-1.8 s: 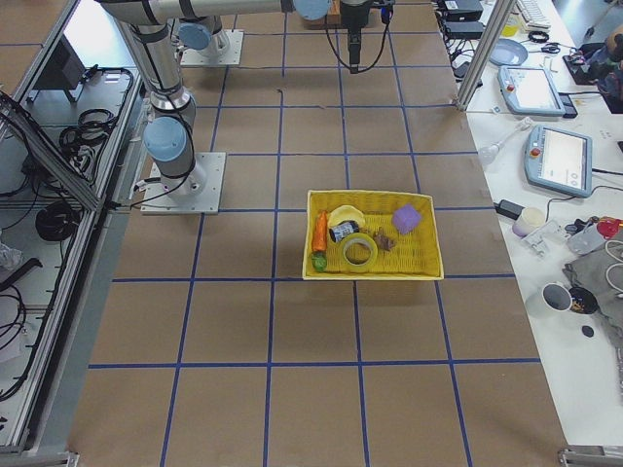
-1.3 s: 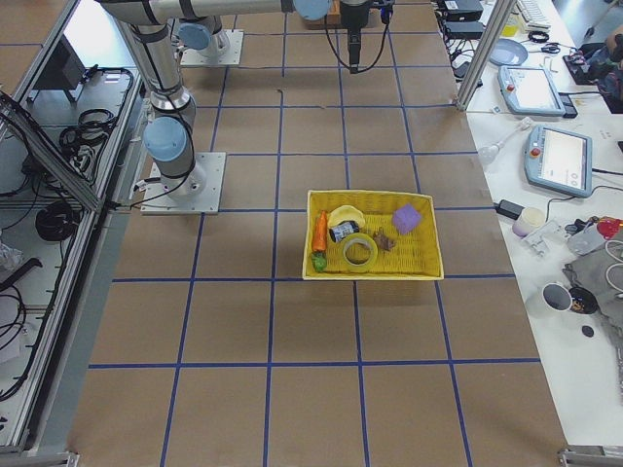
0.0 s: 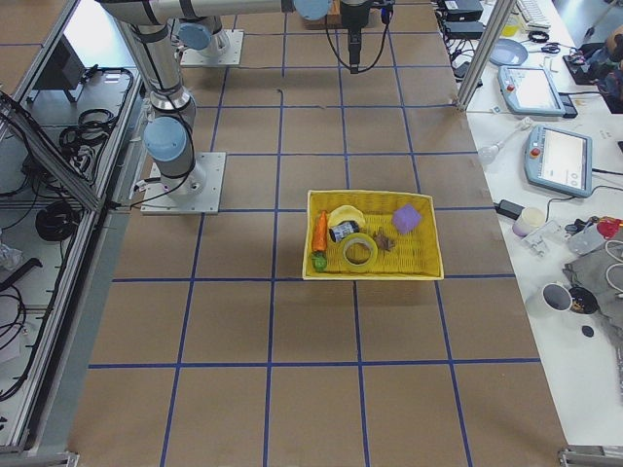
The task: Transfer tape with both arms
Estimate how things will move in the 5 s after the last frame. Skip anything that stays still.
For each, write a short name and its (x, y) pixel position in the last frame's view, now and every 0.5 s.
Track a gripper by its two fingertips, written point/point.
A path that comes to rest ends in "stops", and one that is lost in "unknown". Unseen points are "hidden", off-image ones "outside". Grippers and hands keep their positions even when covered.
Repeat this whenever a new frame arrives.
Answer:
yellow tape roll: (358, 252) (358, 252) (358, 252) (358, 252) (358, 252) (360, 250) (366, 241) (377, 217) (394, 163) (396, 130) (389, 109)
robot's right gripper: (355, 55)/(354, 73) (364, 73)/(364, 93) (372, 146)/(380, 171) (373, 217)/(386, 243) (362, 223)/(365, 250) (358, 221)/(359, 240) (359, 229)/(359, 236) (374, 198)/(375, 205) (392, 143)/(394, 148) (399, 111)/(399, 115) (388, 90)/(387, 94)

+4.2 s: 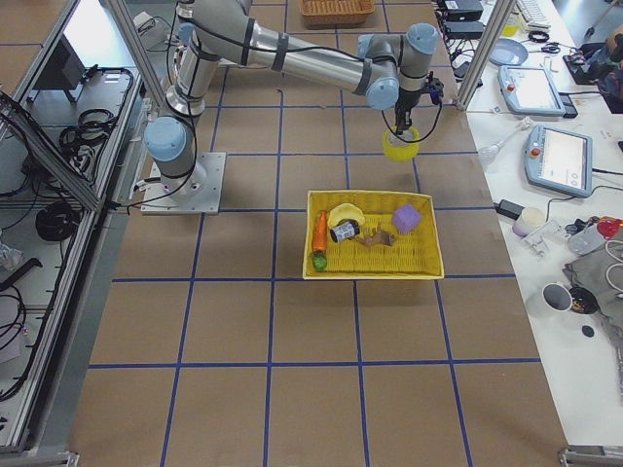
yellow tape roll: (400, 144) (393, 123) (386, 102) (383, 102) (382, 102) (382, 102) (382, 102) (382, 102) (382, 99) (384, 82) (385, 65)
robot's left gripper: outside outside outside outside outside (363, 9)/(367, 20) (377, 51)/(382, 61) (381, 77)/(388, 87) (379, 88)/(386, 97) (381, 92)/(383, 94) (381, 62)/(383, 64)
robot's right gripper: (397, 130)/(398, 135) (395, 101)/(395, 105) (385, 89)/(385, 93) (385, 78)/(385, 90) (388, 75)/(387, 94) (352, 79)/(350, 98) (342, 69)/(340, 88) (348, 61)/(346, 80) stops

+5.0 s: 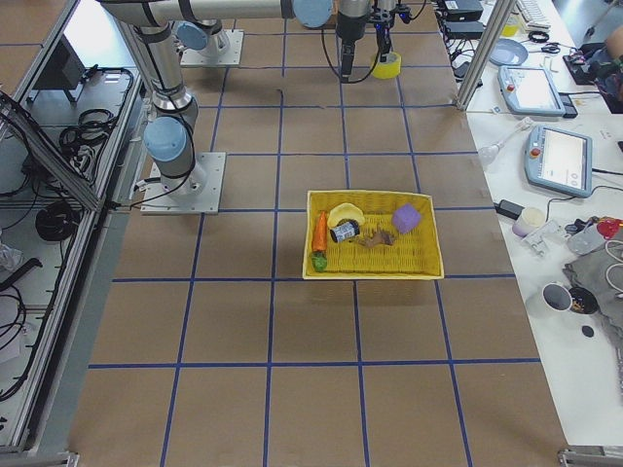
yellow tape roll: (386, 65) hidden hidden hidden (338, 7) stops
robot's left gripper: (381, 61)/(383, 63) (369, 8)/(370, 10) outside outside outside outside outside outside outside outside outside

